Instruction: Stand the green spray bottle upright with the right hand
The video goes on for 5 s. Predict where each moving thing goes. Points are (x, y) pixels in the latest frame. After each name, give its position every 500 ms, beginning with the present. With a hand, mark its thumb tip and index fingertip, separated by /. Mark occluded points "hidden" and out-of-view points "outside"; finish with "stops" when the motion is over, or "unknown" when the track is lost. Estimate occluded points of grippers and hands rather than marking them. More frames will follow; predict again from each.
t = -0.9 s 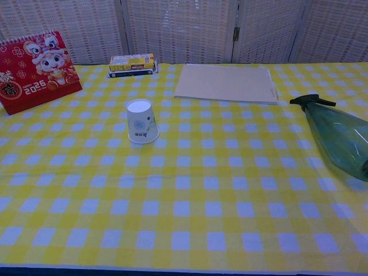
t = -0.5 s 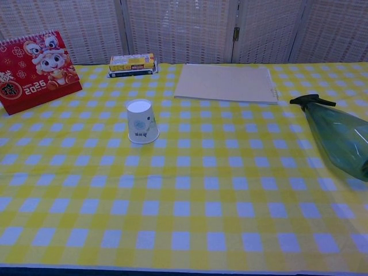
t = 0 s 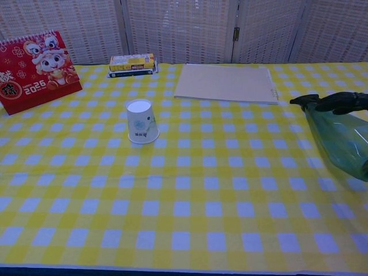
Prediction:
green spray bottle: (340, 137) (348, 132) (355, 126) (361, 121) (362, 120) (362, 120) (362, 120) (362, 120) (362, 120) (363, 121) (361, 111)
right robot hand: (333, 112)/(315, 109) (348, 142)/(329, 135) (356, 159)/(336, 150) outside outside outside (367, 115)/(355, 87) (367, 122)/(357, 94) (364, 130)/(352, 101) (361, 128)/(353, 108) (355, 116)/(348, 98)

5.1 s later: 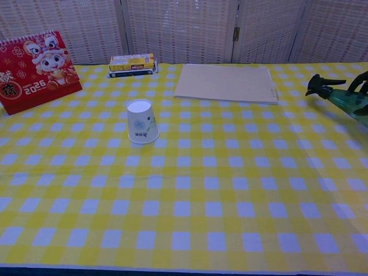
green spray bottle: (360, 108) (348, 67) (352, 55) (358, 80) (362, 102) (365, 118) (366, 131) (366, 146) (367, 154) stops
right robot hand: (354, 113)/(347, 95) (338, 51)/(349, 32) (349, 32)/(357, 9) (361, 62)/(366, 37) (364, 88)/(364, 74) outside outside outside outside outside outside

